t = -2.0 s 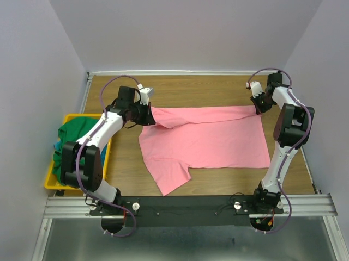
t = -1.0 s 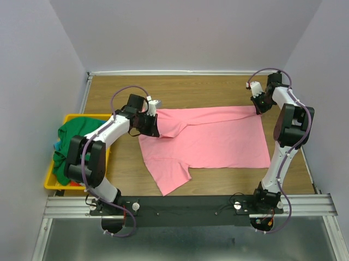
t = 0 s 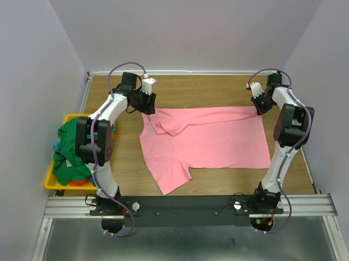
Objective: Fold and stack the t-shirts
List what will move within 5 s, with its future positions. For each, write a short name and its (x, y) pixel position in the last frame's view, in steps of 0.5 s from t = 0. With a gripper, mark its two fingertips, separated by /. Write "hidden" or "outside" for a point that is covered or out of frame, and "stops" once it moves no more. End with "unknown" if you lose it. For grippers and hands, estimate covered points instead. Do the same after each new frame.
robot's left gripper: (149, 109)/(156, 112) (178, 123)/(177, 132) (175, 132)/(172, 140) (172, 124)/(172, 124) (168, 113)/(168, 113) (169, 114)/(169, 118) (171, 117)/(171, 117) (174, 119)/(174, 119) (172, 113)/(172, 117) (173, 111)/(173, 116) (174, 111)/(174, 112)

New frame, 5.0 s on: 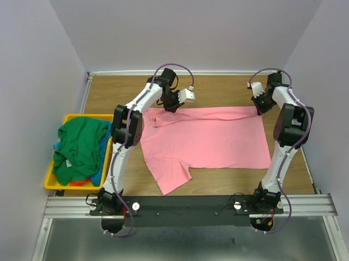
robot's left gripper: (174, 111)/(174, 112) (174, 111)/(175, 113) (174, 116)/(174, 116) (185, 130)/(185, 130) (188, 138)/(188, 141) (165, 111)/(166, 113) (155, 115)/(157, 117) (153, 115)/(155, 116) (152, 113)/(155, 115) (189, 116)/(190, 120) (193, 123)/(194, 127)

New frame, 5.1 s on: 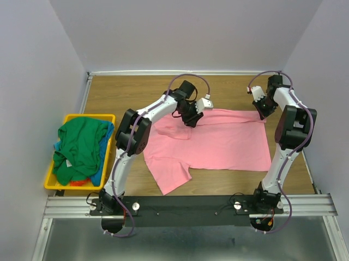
pink t-shirt: (203, 145) (203, 145) (203, 145) (203, 145) (203, 145) (203, 145) (203, 144) (204, 141) (205, 135) stops
robot's left gripper: (194, 122)/(195, 127) (199, 121)/(200, 126) (199, 124)/(199, 124) (198, 121)/(198, 121) (196, 120)/(196, 120) (192, 120)/(193, 125) (160, 109)/(163, 112) (149, 108)/(152, 110) (147, 96)/(151, 98) (168, 118)/(171, 122) (166, 122)/(166, 123)
robot's right gripper: (261, 119)/(261, 119) (261, 119)/(261, 119) (261, 119)/(261, 119) (261, 119)/(261, 119) (262, 120)/(262, 120) (260, 123)/(264, 120) (259, 115)/(260, 114) (258, 114)/(260, 113) (253, 108)/(258, 106) (254, 110)/(258, 109) (254, 113)/(257, 112)

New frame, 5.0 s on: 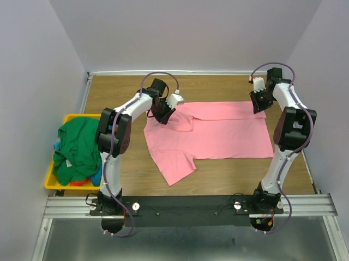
robot's left gripper: (165, 122)/(166, 123) (172, 129)/(172, 129) (164, 121)/(166, 124) (190, 122)/(193, 127) (190, 125)/(193, 128) (191, 126)/(193, 129) (192, 127)/(194, 129) (193, 128)/(193, 128) (199, 129)/(201, 132) (167, 107)/(170, 109) (152, 109)/(153, 109)
robot's right gripper: (254, 113)/(257, 112) (254, 113)/(258, 112) (254, 114)/(257, 113) (253, 117)/(255, 116) (253, 118)/(255, 117) (253, 118)/(255, 117) (253, 118)/(255, 117) (254, 118)/(256, 117) (254, 118)/(256, 117) (252, 114)/(254, 113) (248, 114)/(249, 114)

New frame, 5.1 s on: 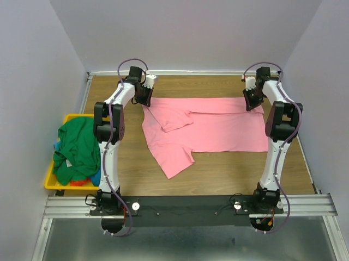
robot's left gripper: (148, 105)/(149, 106) (143, 98)/(148, 101) (149, 122)/(153, 125) (141, 127)/(145, 130) (141, 120)/(146, 126) (140, 126)/(145, 133) (140, 126)/(145, 133) (141, 126)/(145, 133) (141, 132)/(144, 139) (150, 145)/(151, 153) (150, 145)/(151, 151)
robot's right gripper: (247, 111)/(248, 110) (242, 109)/(250, 106) (248, 125)/(253, 122) (248, 136)/(253, 134) (254, 137)/(258, 133) (256, 148)/(259, 143) (256, 149)/(258, 145) (257, 150)/(259, 146) (259, 149)/(259, 148) stops

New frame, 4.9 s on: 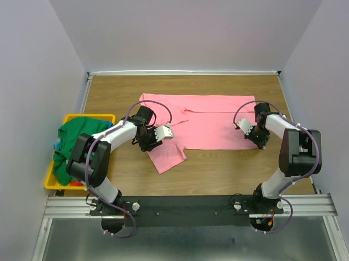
robot's left gripper: (150, 144)/(151, 150) (150, 150)/(150, 150) (145, 152)/(145, 152) (145, 133)/(145, 133) (147, 124)/(147, 124) (147, 123)/(147, 123) (148, 123)/(148, 123) (141, 118)/(143, 122) (138, 136)/(141, 140) stops
robot's right gripper: (260, 148)/(260, 148) (260, 147)/(260, 147) (265, 149)/(265, 149) (265, 134)/(265, 134) (263, 125)/(263, 125) (261, 123)/(261, 123) (259, 124)/(259, 124) (259, 118)/(263, 113) (260, 130)/(265, 129) (259, 135)/(262, 135) (262, 134)/(267, 133)

